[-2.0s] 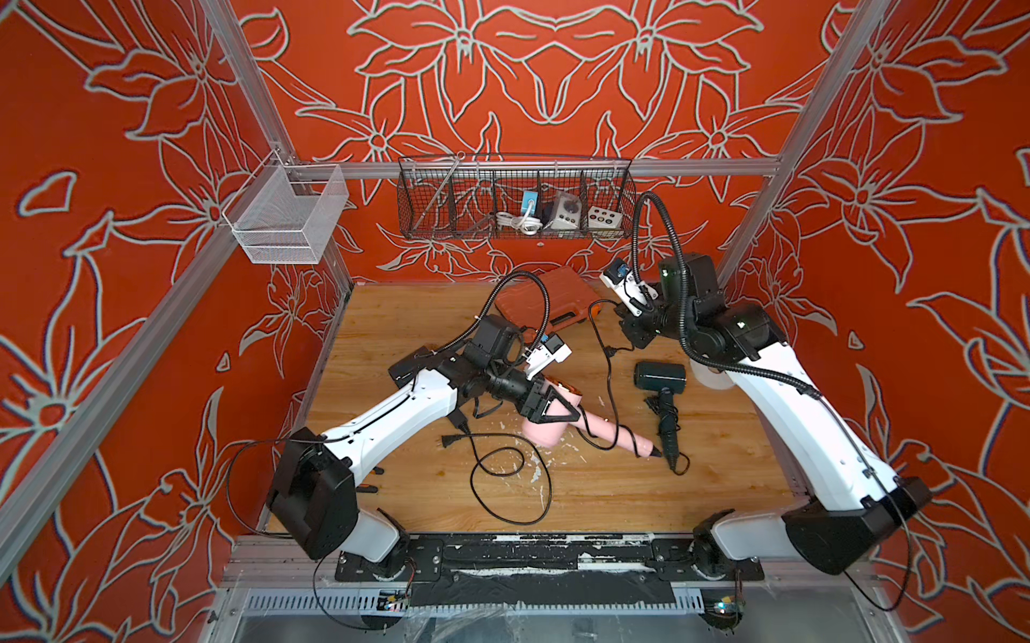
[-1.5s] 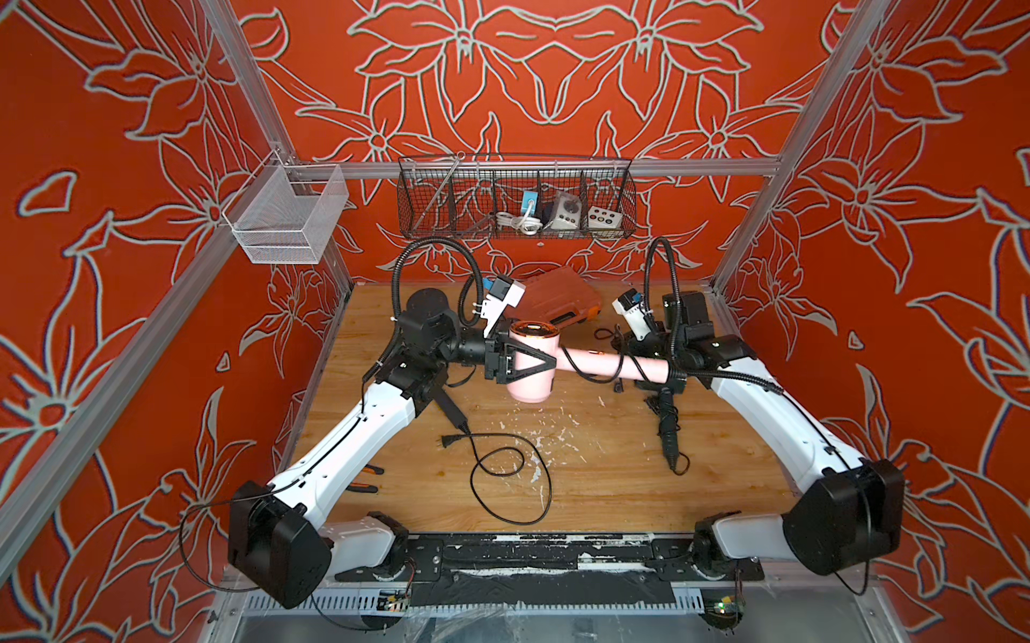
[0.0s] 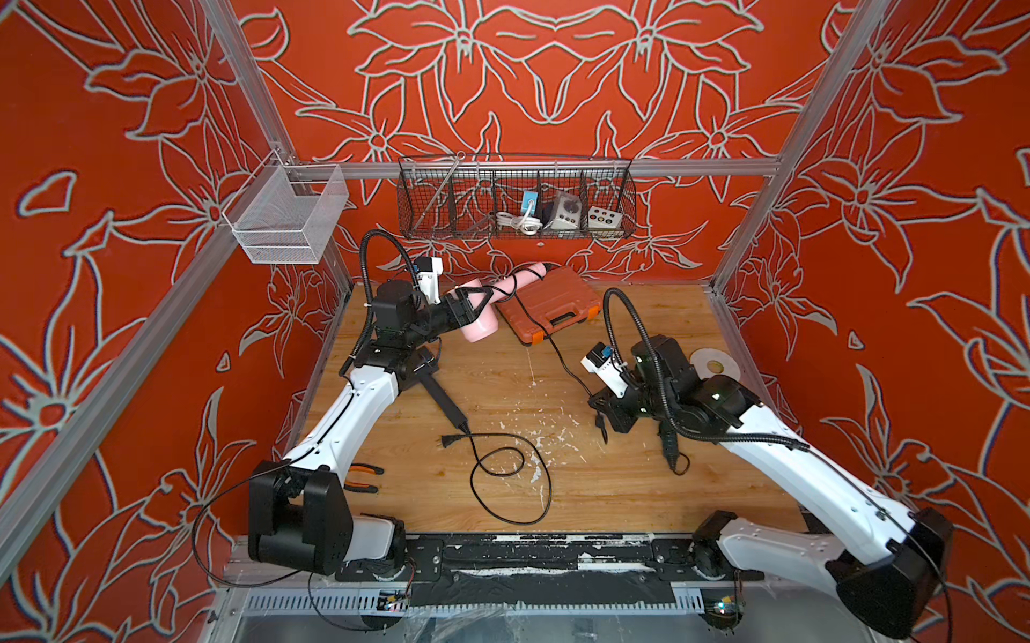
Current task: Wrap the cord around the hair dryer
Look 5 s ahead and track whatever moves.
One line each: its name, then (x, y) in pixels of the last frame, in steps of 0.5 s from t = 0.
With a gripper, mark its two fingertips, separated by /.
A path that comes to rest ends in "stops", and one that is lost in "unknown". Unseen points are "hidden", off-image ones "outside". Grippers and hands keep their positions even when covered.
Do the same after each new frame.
pink hair dryer: (494, 302) (521, 336) (548, 375) (576, 387) (587, 363) (581, 335) (576, 299) (546, 286) (520, 293) (536, 324) (564, 381)
pink dryer's black power cord: (558, 341) (579, 339) (592, 356) (613, 367) (625, 357) (616, 346) (611, 320) (587, 320) (565, 331) (579, 342) (602, 377)
left gripper: (492, 291)/(488, 305) (526, 328)/(519, 339) (553, 368)/(543, 377) (572, 383)/(560, 389) (573, 358)/(562, 364) (565, 326)/(555, 335) (557, 289)/(548, 302) (532, 274)/(526, 289) (516, 280)/(511, 295) (539, 315)/(530, 327) (574, 377)/(560, 384)
right gripper: (589, 400)/(592, 405) (617, 361)/(622, 366) (614, 340)/(619, 345) (606, 326)/(610, 331) (598, 325)/(601, 331) (596, 345)/(599, 351) (579, 365)/(583, 370) (580, 375)/(583, 380) (581, 387)/(585, 392) (599, 368)/(604, 373) (603, 352)/(608, 357)

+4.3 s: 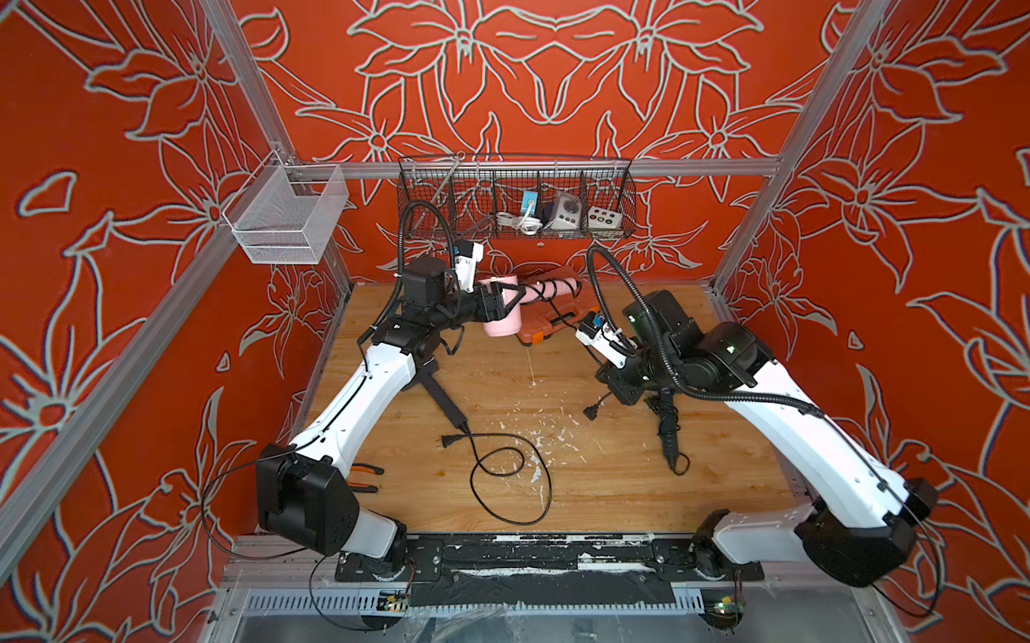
pink hair dryer: (525, 301) (553, 358) (577, 388) (585, 371) (575, 333) (557, 309) (549, 304) (547, 300) (549, 295) (550, 288) (546, 276)
pink dryer's black power cord: (570, 328) (593, 363) (616, 384) (630, 374) (624, 339) (608, 307) (596, 303) (597, 293) stops
left gripper: (525, 291)/(518, 304) (560, 352)/(548, 361) (582, 385)/(568, 392) (576, 366)/(564, 373) (557, 328)/(547, 338) (542, 301)/(534, 312) (536, 296)/(529, 308) (533, 292)/(527, 305) (533, 287)/(526, 300) (532, 280)/(526, 294) (530, 270)/(523, 285)
right gripper: (597, 375)/(602, 379) (601, 358)/(606, 363) (597, 349)/(601, 354) (591, 352)/(594, 358) (583, 355)/(584, 362) (586, 362)/(584, 371) (596, 360)/(587, 373) (609, 353)/(591, 368) (609, 348)/(590, 365) (602, 349)/(587, 366) (595, 354)/(584, 368)

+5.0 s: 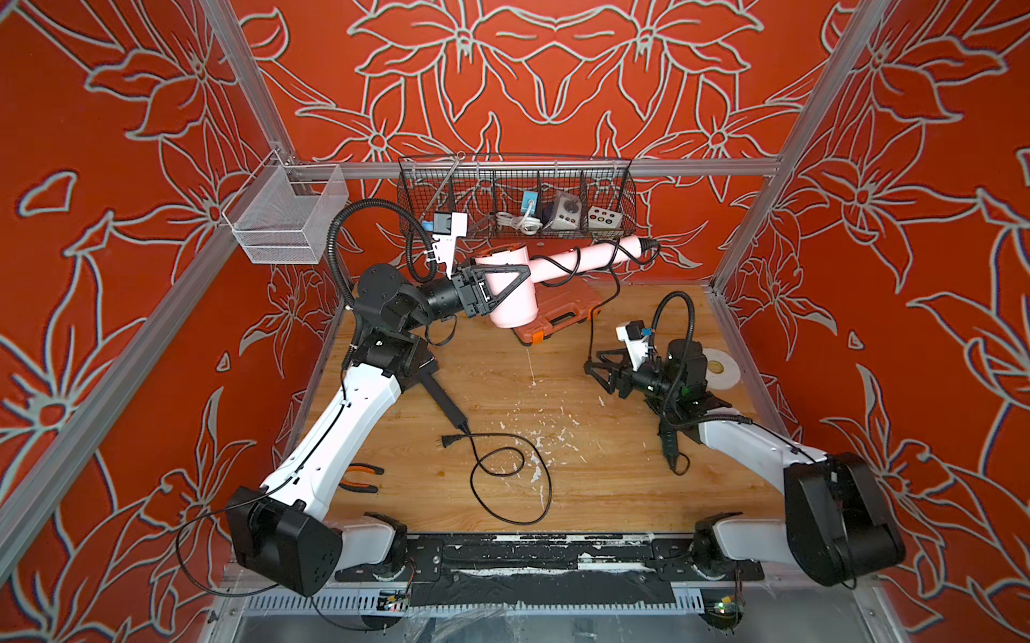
pink hair dryer: (546, 276) (547, 275) (547, 275) (547, 275) (545, 273) (531, 268) (521, 282) (541, 361) (558, 399) (569, 380) (566, 342)
pink dryer's black power cord: (597, 289) (591, 289) (594, 289) (594, 291) (592, 292) (579, 296) (558, 322) (575, 365) (596, 388) (614, 373) (609, 343)
left gripper: (530, 270)/(523, 285) (530, 268)/(523, 283) (530, 267)/(523, 281) (530, 267)/(523, 281) (528, 265)/(522, 280) (522, 258)/(517, 274) (518, 271)/(513, 286) (540, 350)/(531, 361) (551, 393)/(541, 400) (552, 375)/(542, 382) (544, 333)/(535, 342)
right gripper: (595, 354)/(584, 368) (581, 347)/(570, 362) (565, 362)/(563, 368) (565, 365)/(564, 371) (566, 369)/(566, 374) (569, 380)/(571, 385) (564, 407)/(565, 412) (591, 385)/(594, 390) (599, 354)/(602, 359) (600, 341)/(601, 347) (594, 351)/(596, 357)

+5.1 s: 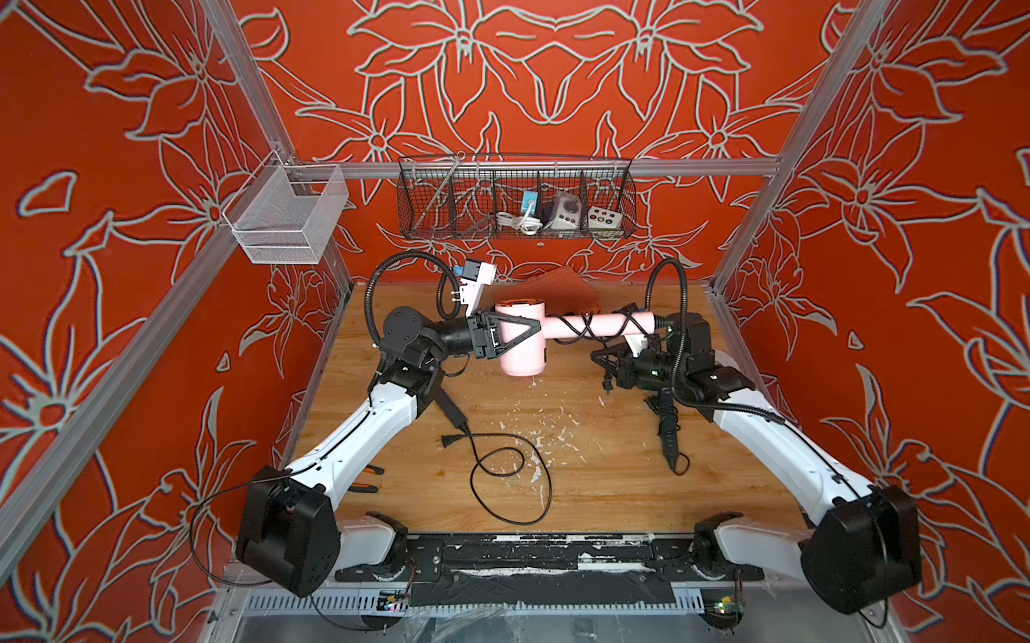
pink hair dryer: (563, 334) (550, 313) (542, 332) (542, 354) (554, 383) (565, 411) (571, 425) stops
pink dryer's black power cord: (605, 338) (602, 325) (590, 340) (586, 359) (596, 385) (606, 411) (612, 425) (614, 433) stops
left gripper: (541, 325)/(533, 334) (533, 304)/(526, 317) (532, 322)/(525, 333) (536, 345)/(529, 354) (547, 375)/(538, 383) (559, 406)/(548, 413) (565, 419)/(553, 425) stops
right gripper: (591, 354)/(592, 358) (597, 370)/(599, 375) (600, 376)/(602, 381) (599, 380)/(601, 385) (591, 381)/(594, 386) (584, 382)/(587, 387) (578, 388)/(582, 393) (574, 397)/(578, 402) (569, 390)/(575, 396) (567, 387)/(577, 398) (586, 371)/(591, 383)

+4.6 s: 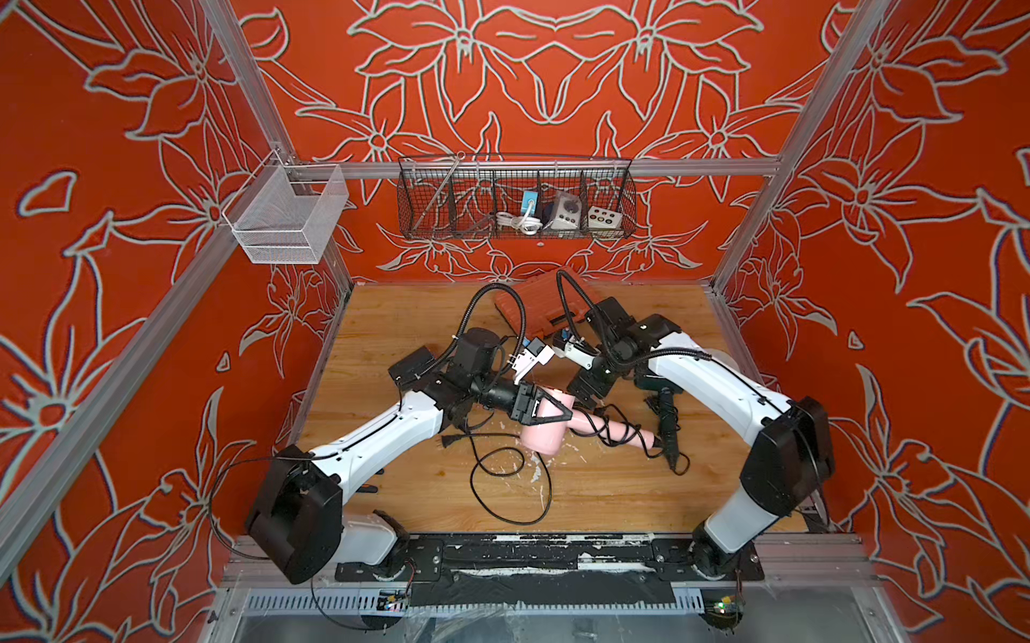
pink dryer's black power cord: (620, 431) (619, 432) (618, 432) (613, 437) (612, 437) (612, 437) (612, 439) (612, 443) (608, 448) (610, 451) (615, 454)
left gripper: (571, 415)/(558, 421) (570, 416)/(558, 422) (568, 416)/(557, 423) (565, 421)/(554, 428) (565, 421)/(554, 428) (565, 421)/(554, 428) (566, 420)/(554, 426) (567, 417)/(555, 423) (568, 415)/(555, 421) (570, 406)/(557, 412) (572, 388)/(559, 395)
right gripper: (566, 387)/(578, 399) (591, 367)/(595, 379) (616, 346)/(612, 358) (602, 407)/(610, 418) (589, 416)/(602, 426) (585, 426)/(595, 434) (584, 433)/(594, 442) (581, 438)/(591, 448) (579, 440)/(591, 452) (581, 437)/(591, 448) (591, 433)/(600, 444)

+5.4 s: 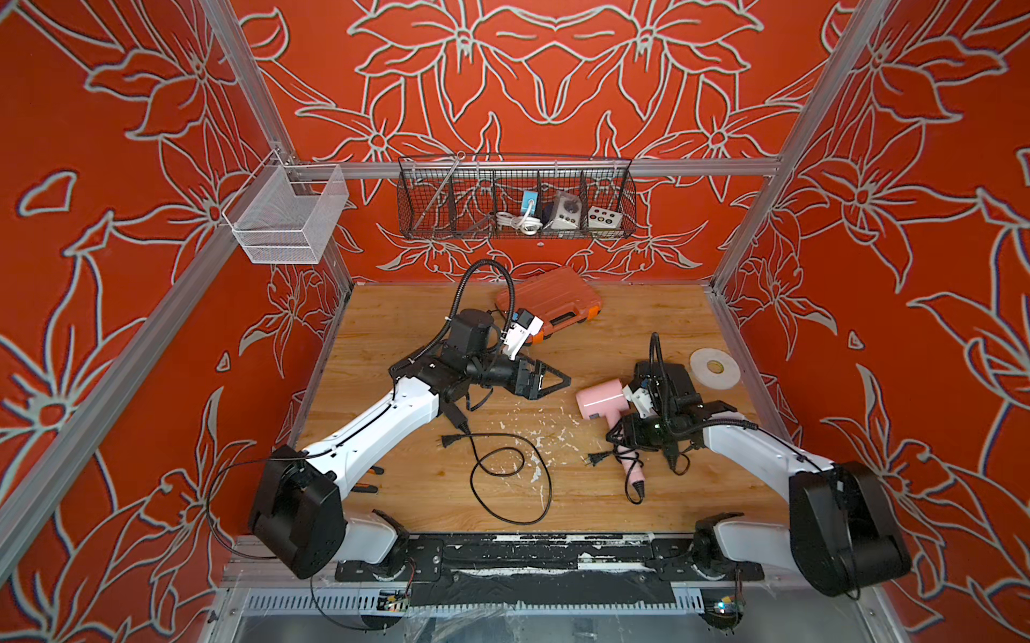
black hair dryer: (428, 384) (428, 384) (428, 384) (428, 384) (428, 384) (428, 384) (428, 384) (432, 383) (437, 381) (449, 375) (457, 367)
left gripper: (570, 379)/(557, 387) (568, 384)/(555, 392) (563, 383)/(552, 391) (512, 388)/(497, 397) (470, 401)/(445, 414) (461, 403)/(434, 420) (460, 403)/(434, 420) (463, 405)/(438, 419) (466, 406)/(443, 418) (473, 407)/(452, 415) (476, 400)/(457, 405)
right gripper: (608, 434)/(616, 444) (610, 428)/(613, 442) (620, 416)/(620, 432) (613, 405)/(619, 422) (608, 398)/(618, 416) stops

